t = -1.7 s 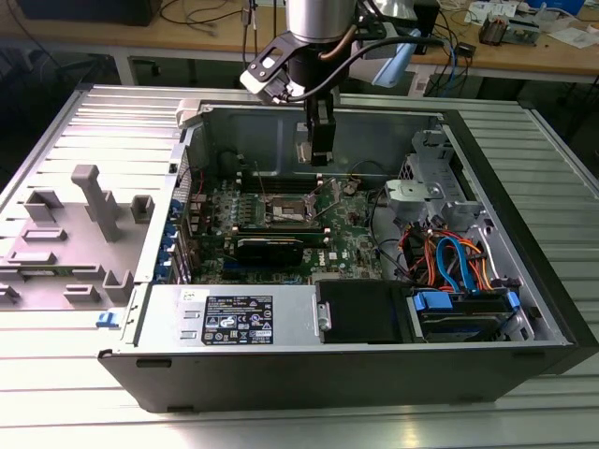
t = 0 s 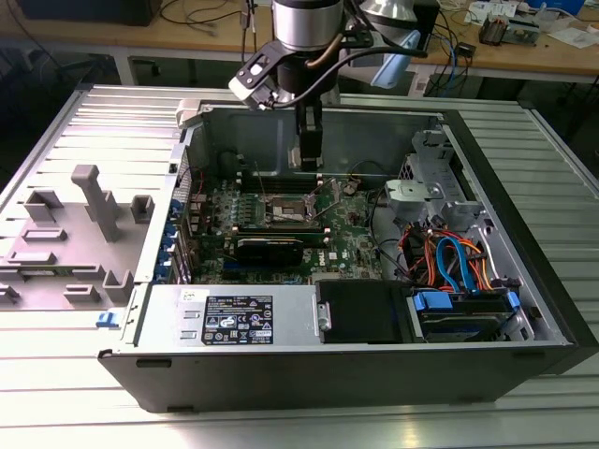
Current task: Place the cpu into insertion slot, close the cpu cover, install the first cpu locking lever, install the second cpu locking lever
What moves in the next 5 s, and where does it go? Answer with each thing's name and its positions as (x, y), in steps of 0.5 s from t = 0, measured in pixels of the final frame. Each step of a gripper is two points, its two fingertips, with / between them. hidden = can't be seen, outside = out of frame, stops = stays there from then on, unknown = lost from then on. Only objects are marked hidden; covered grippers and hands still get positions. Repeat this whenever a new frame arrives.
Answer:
silver CPU chip: (307, 158) (303, 162) (299, 167) (296, 171) (292, 175) (289, 176) (288, 176) (288, 176) (288, 190) (288, 197) (288, 197)
gripper: (309, 169)/(307, 150) (304, 174)/(302, 154) (296, 178)/(295, 158) (293, 182)/(291, 163) (292, 186)/(291, 167) (292, 187)/(291, 168) (291, 187)/(290, 168) (291, 187)/(290, 168) (292, 200)/(290, 181) (291, 207)/(290, 188) (291, 208)/(290, 189)

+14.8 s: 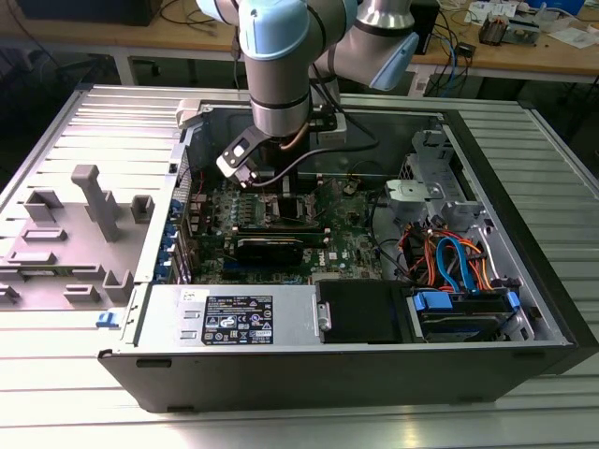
gripper: (290, 221)/(289, 199) (290, 220)/(289, 198) (291, 216)/(290, 194) (292, 208)/(291, 194) (292, 201)/(292, 198) stops

